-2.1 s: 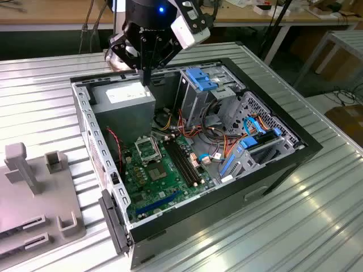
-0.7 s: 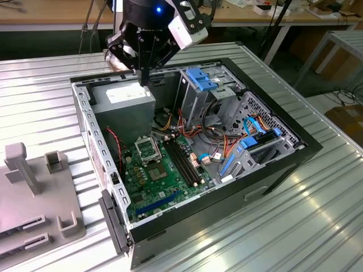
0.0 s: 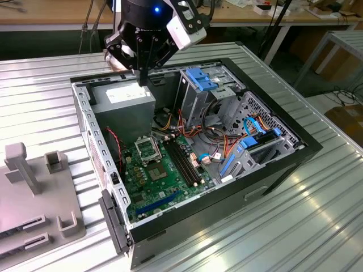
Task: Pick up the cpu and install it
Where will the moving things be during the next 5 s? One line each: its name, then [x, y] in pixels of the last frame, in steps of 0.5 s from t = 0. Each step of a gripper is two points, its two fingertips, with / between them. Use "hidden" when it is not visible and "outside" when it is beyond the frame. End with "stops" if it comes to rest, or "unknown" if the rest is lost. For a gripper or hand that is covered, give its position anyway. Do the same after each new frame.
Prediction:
gripper: [142, 83]/[141, 83] [141, 83]/[140, 83] [140, 83]/[140, 84] [140, 84]/[139, 84] [139, 84]/[139, 84] [138, 84]/[138, 84] [137, 84]/[137, 84] [136, 84]/[136, 84] [135, 84]/[135, 85] stops

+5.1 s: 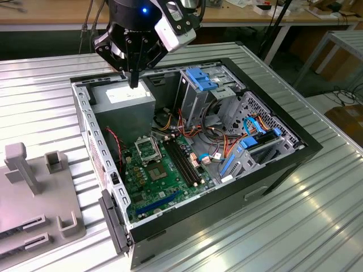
gripper: [133, 85]/[133, 85] [132, 85]/[132, 85] [131, 85]/[131, 85] [130, 85]/[130, 86] [130, 86]/[129, 86] [129, 86]/[128, 86] [127, 86]/[127, 86] [122, 87]/[122, 87] [118, 87]/[118, 88] [115, 88]/[115, 88] [111, 89]/[111, 89]

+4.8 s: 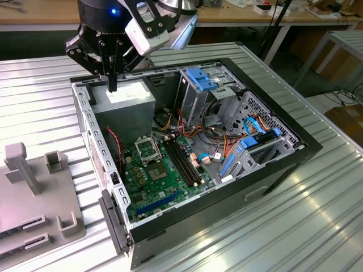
gripper: [112, 89]/[112, 89] [110, 89]/[110, 89] [108, 89]/[108, 89] [106, 90]/[105, 90] [104, 90]/[103, 90] [101, 91]/[101, 91] [100, 91]/[99, 91] [98, 91]/[97, 91] [96, 92]/[95, 92] [93, 92]/[93, 92] [91, 93]/[91, 93]

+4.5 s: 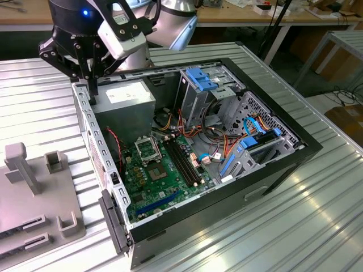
gripper: [93, 92]/[93, 92] [91, 93]/[91, 93] [89, 93]/[89, 93] [87, 93]/[87, 93] [85, 94]/[84, 94] [83, 94]/[83, 94] [81, 94]/[81, 94] [79, 95]/[79, 95] [77, 95]/[77, 95] [75, 96]/[75, 96] [73, 96]/[73, 96]

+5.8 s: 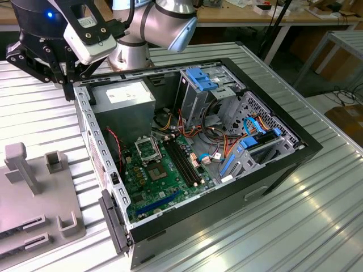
gripper: [70, 97]/[70, 97] [69, 97]/[68, 97] [67, 97]/[67, 97] [65, 98]/[65, 98] [63, 98]/[63, 98] [61, 99]/[61, 99] [59, 99]/[59, 99] [57, 99]/[57, 99] [55, 100]/[55, 100] [53, 100]/[53, 100] [51, 100]/[51, 100]

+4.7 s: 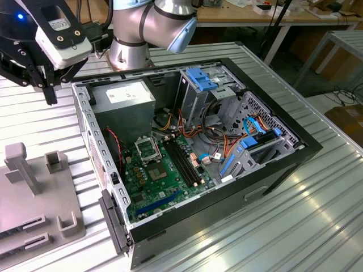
gripper: [52, 100]/[52, 100] [50, 101]/[49, 101] [47, 101]/[47, 101] [45, 102]/[45, 102] [43, 102]/[42, 102] [41, 102]/[40, 103] [38, 103]/[38, 103] [36, 103]/[35, 103] [33, 104]/[32, 104] [30, 104]/[30, 104] [27, 105]/[27, 105]

